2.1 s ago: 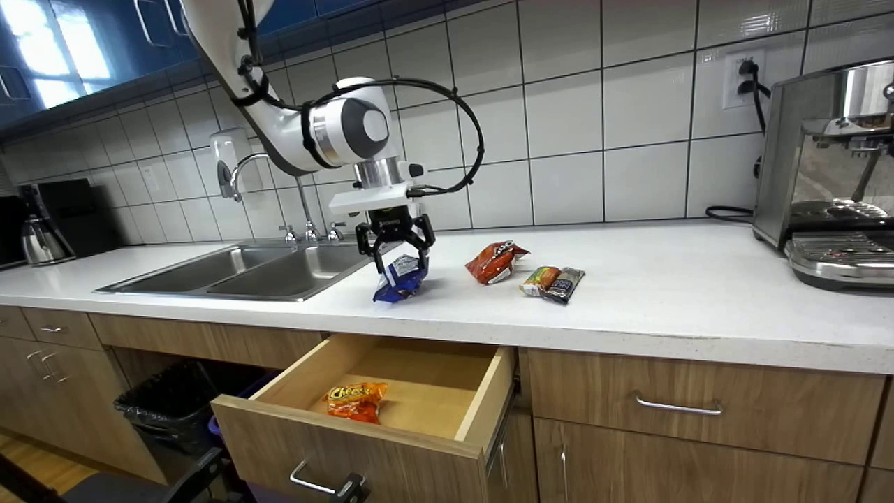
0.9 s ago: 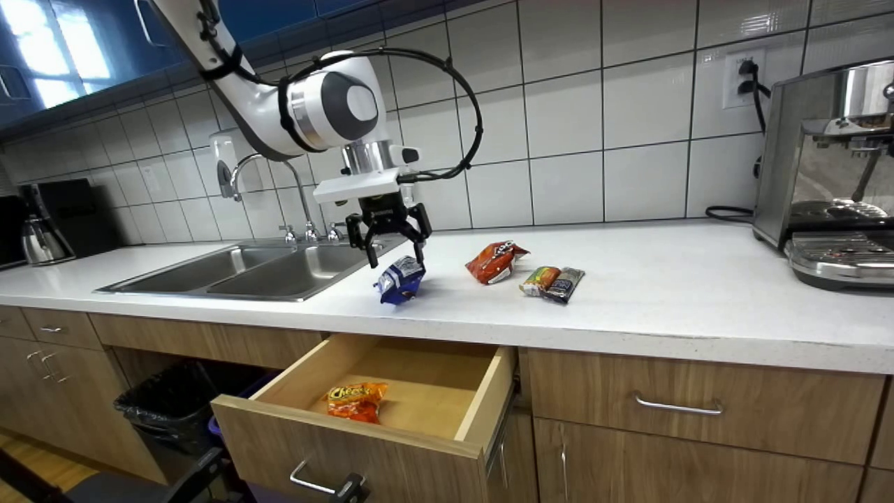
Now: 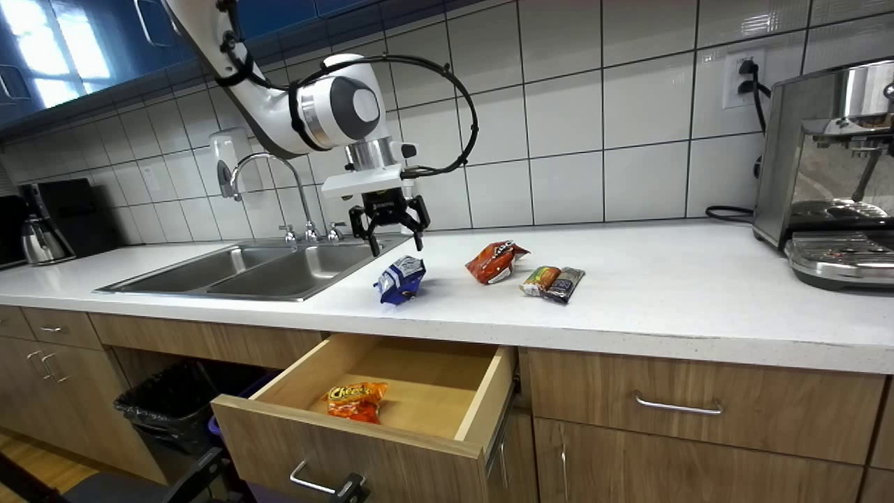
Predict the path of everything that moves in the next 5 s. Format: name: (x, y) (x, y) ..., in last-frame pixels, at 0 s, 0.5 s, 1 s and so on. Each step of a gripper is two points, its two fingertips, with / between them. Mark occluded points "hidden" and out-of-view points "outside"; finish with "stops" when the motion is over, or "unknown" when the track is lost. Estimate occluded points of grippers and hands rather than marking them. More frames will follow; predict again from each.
blue chip bag: (401, 281) (401, 281) (401, 279) (399, 282) (397, 284) (389, 289) (377, 295) (362, 304) (360, 319) (365, 334) (389, 363)
gripper: (419, 249)/(379, 256) (418, 257)/(380, 264) (414, 264)/(376, 270) (413, 266)/(375, 272) (411, 270)/(371, 276) (406, 274)/(365, 280) (400, 280)/(358, 286) (393, 289)/(350, 295) (390, 292)/(345, 297) (385, 298)/(340, 301) (378, 302)/(335, 304)

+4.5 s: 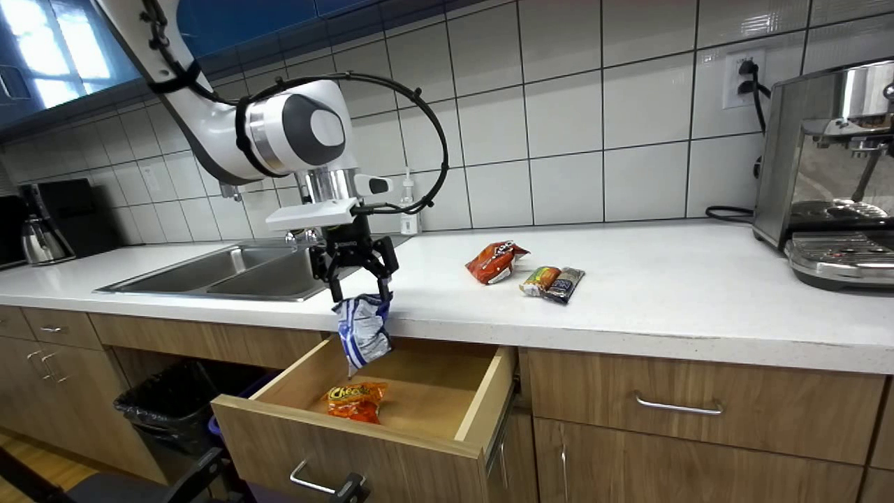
blue chip bag: (363, 333) (388, 361) (412, 390) (422, 401) stops
gripper: (385, 298)/(340, 301) (379, 303)/(335, 304) (382, 292)/(339, 293) (398, 275)/(357, 277) (420, 262)/(380, 263) (444, 246)/(405, 249) (466, 238)/(428, 241) (496, 231)/(458, 233) (522, 226)/(484, 229) (529, 235)/(492, 238) (529, 246)/(493, 249)

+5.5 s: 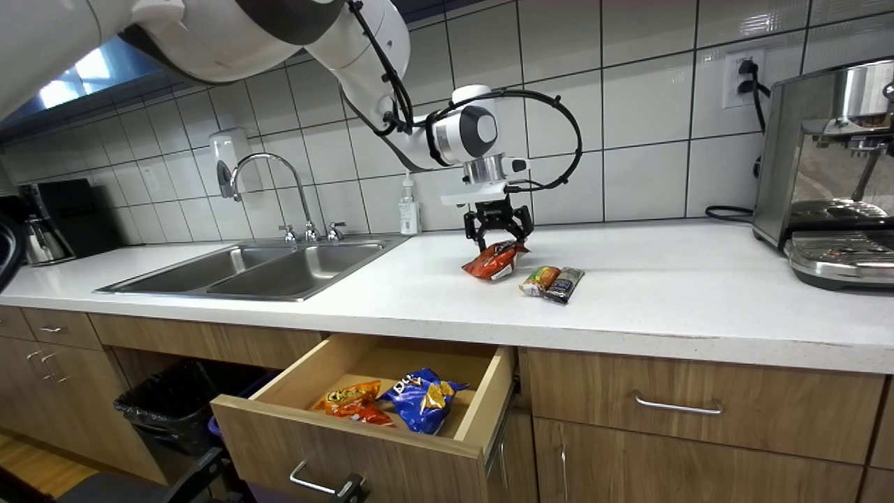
red chip bag: (493, 261) (486, 260) (474, 263) (464, 268) (454, 274) (442, 281) (431, 288) (414, 296) (393, 305) (381, 331) (379, 358)
gripper: (522, 255)/(487, 257) (513, 256)/(477, 258) (500, 263)/(465, 264) (489, 264)/(454, 266) (480, 272)/(443, 273) (469, 280)/(431, 280) (459, 287)/(419, 286) (441, 293)/(401, 293) (418, 303)/(378, 302) (398, 313)/(359, 311) (386, 321)/(345, 319)

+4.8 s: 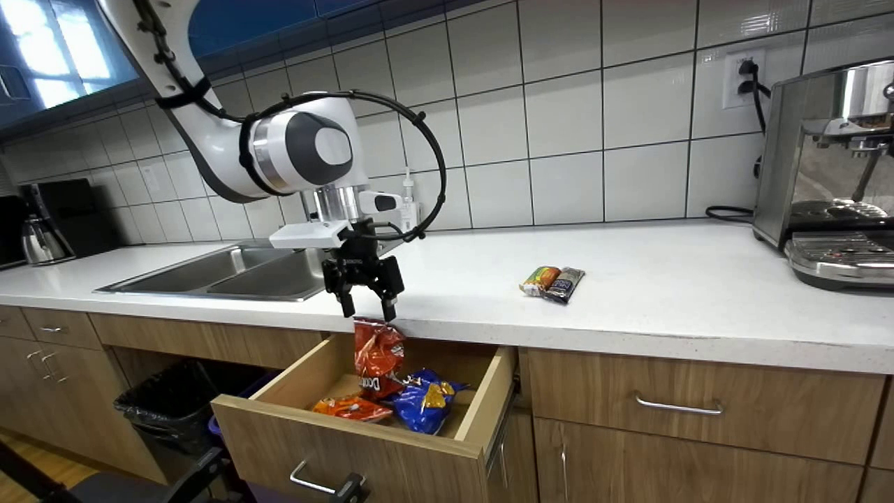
gripper: (391, 319)/(351, 316) (380, 325)/(337, 324) (372, 336)/(328, 333) (359, 353)/(313, 350) (358, 356)/(311, 353) (349, 373)/(299, 370) (340, 394)/(288, 391) (334, 416)/(281, 412) (334, 433)/(279, 430) (345, 438)/(286, 438) (360, 435)/(303, 438)

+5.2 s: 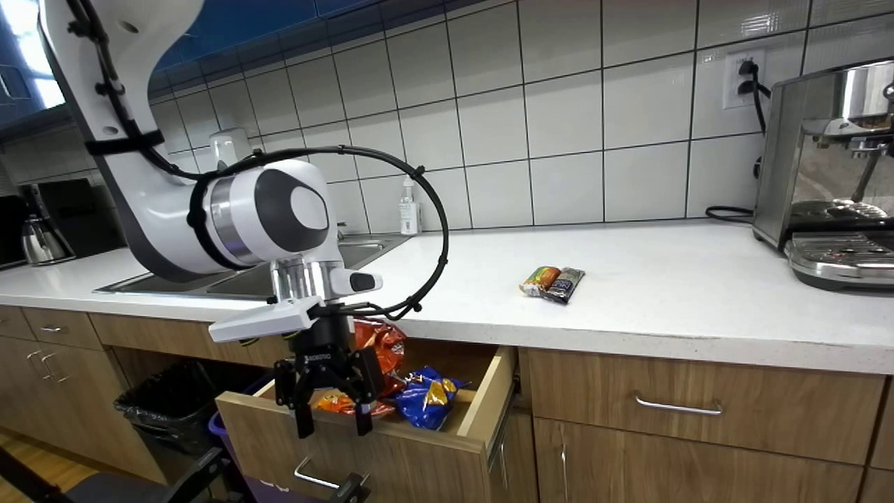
blue chip bag: (426, 400) (432, 392) (433, 390) (437, 385) (441, 379) (446, 373) (449, 368) (452, 364) (455, 361) (458, 356) hidden
red chip bag: (379, 358) (377, 358) (376, 362) (380, 363) (385, 363) (393, 359) (397, 356) (402, 352) hidden hidden hidden
orange Cheetos bag: (353, 408) (359, 399) (363, 395) (368, 390) (373, 386) hidden hidden hidden hidden hidden hidden
wooden drawer with metal handle: (380, 416) (386, 411) (388, 408) (392, 403) (396, 399) (403, 392) (407, 388) (410, 383) (413, 380) (418, 376) (422, 372)
gripper: (365, 433)/(308, 436) (372, 424)/(318, 426) (376, 419)/(323, 421) (380, 415)/(328, 416) (385, 419)/(336, 417) (393, 409)/(347, 407) (401, 400)/(355, 397) (406, 393)/(362, 391) (411, 386)/(367, 385) (416, 380)/(374, 379) (421, 373)/(380, 372)

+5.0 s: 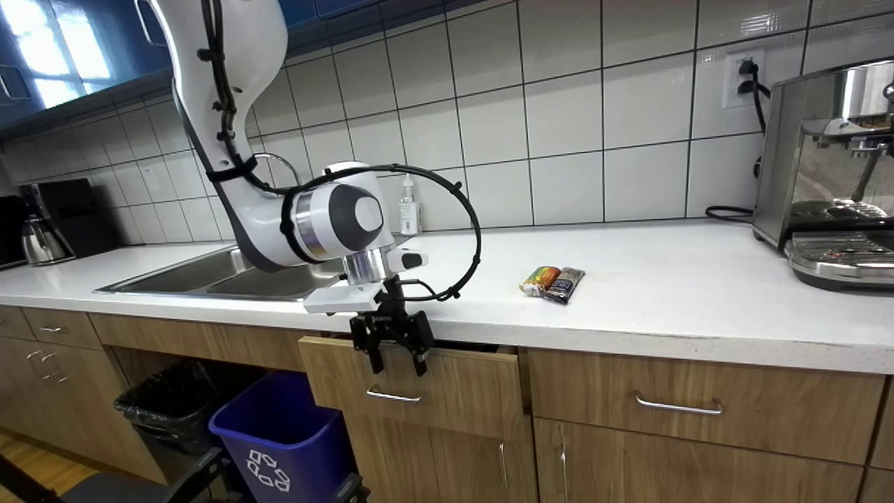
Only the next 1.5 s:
gripper: (421, 373)/(380, 372) (424, 369)/(383, 368) (420, 363)/(379, 363) (416, 340)/(375, 341)

